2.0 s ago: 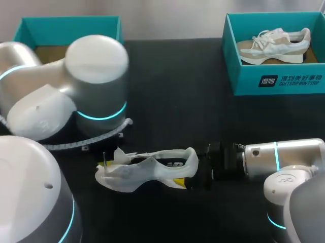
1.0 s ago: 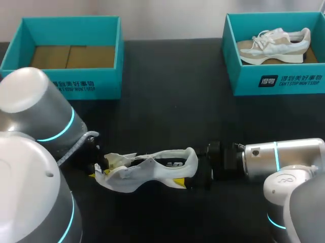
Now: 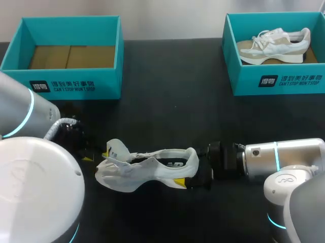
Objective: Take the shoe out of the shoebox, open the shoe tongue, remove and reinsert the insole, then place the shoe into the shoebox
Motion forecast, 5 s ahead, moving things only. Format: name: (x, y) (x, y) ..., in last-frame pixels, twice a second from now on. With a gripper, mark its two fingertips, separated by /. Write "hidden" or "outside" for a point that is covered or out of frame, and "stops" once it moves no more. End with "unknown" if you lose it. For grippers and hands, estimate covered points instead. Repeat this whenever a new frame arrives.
robot's left gripper: (94, 159)/(107, 156) (106, 134)/(119, 132) (137, 113)/(137, 113) (163, 111)/(164, 112) (165, 111)/(165, 111) (177, 122)/(177, 122) (177, 130)/(177, 130) (178, 139)/(178, 140) (173, 156)/(173, 156) (172, 158)/(172, 158) (173, 167)/(173, 167)

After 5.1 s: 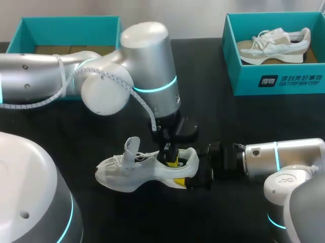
blue and black insole: (148, 167) (148, 167) (148, 167) (148, 167) (148, 167) (148, 166) (148, 166) (149, 166) (149, 165) (150, 162) (155, 159)
robot's left gripper: (174, 168)/(174, 168) (166, 173)/(165, 173) (158, 177)/(158, 178) (157, 176)/(155, 181) (157, 174)/(156, 183) (158, 168)/(158, 176) (158, 168)/(158, 170) (158, 168)/(158, 170) (158, 168)/(157, 169) (160, 163)/(159, 165) (167, 157)/(167, 159)

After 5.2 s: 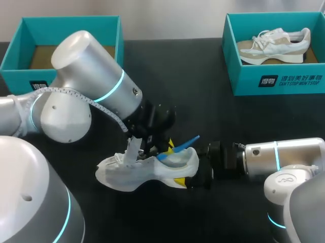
blue and black insole: (157, 157) (161, 157) (162, 158) (162, 158) (162, 158) (162, 158) (162, 157) stops
robot's left gripper: (171, 154)/(171, 156) (176, 145)/(174, 159) (172, 148)/(172, 171) (176, 153)/(177, 169) (178, 152)/(180, 168) (179, 152)/(182, 171) (180, 157)/(181, 161) (181, 152)/(182, 154) (183, 152)/(186, 162) (179, 153)/(183, 165) (177, 151)/(182, 163)

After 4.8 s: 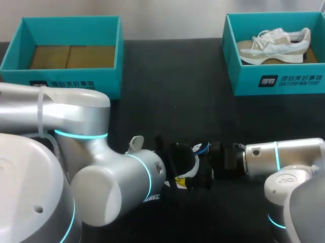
blue and black insole: (164, 158) (166, 155) (168, 151) (177, 145) (187, 135) (195, 121) (194, 108) (187, 96) (179, 85) (163, 80) (155, 84)
robot's left gripper: (179, 151)/(183, 164) (178, 154)/(180, 159) (184, 150)/(184, 151) (195, 143)/(196, 144) (203, 138)/(203, 139) (211, 122)/(212, 124) (210, 106)/(210, 107) (195, 96)/(195, 97) (194, 89)/(194, 90) (175, 79)/(175, 80) (166, 80)/(166, 81)

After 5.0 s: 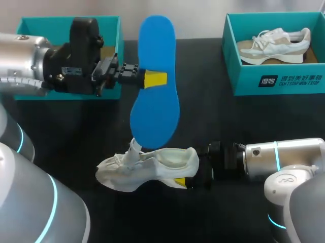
blue and black insole: (155, 84) (147, 86) (141, 94) stops
robot's left gripper: (166, 80)/(166, 81) (156, 82)/(156, 84) (150, 91)/(150, 92) stops
robot's right gripper: (175, 183)/(177, 162) (175, 183)/(177, 162) (175, 183)/(177, 162) (177, 183)/(180, 159) (183, 183)/(184, 158) (184, 179)/(188, 156) (181, 177)/(187, 154) (181, 177)/(189, 153) (178, 176)/(187, 151) (175, 174)/(184, 148) (170, 161)/(176, 136)

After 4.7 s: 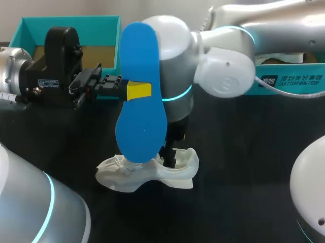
white sneaker: (147, 170) (147, 170) (147, 170) (147, 169) (148, 165) (149, 160) (152, 157) (152, 159) (171, 154) (181, 151) (182, 153)
robot's right gripper: (173, 169)/(180, 143) (166, 157)/(172, 133) (165, 161)/(170, 139) (165, 162)/(168, 147) (166, 156)/(166, 155) (168, 154)/(168, 153) (169, 158)/(170, 157) (170, 159)/(171, 158) (183, 164)/(184, 164) (194, 163)/(195, 163) (194, 166)/(195, 166)

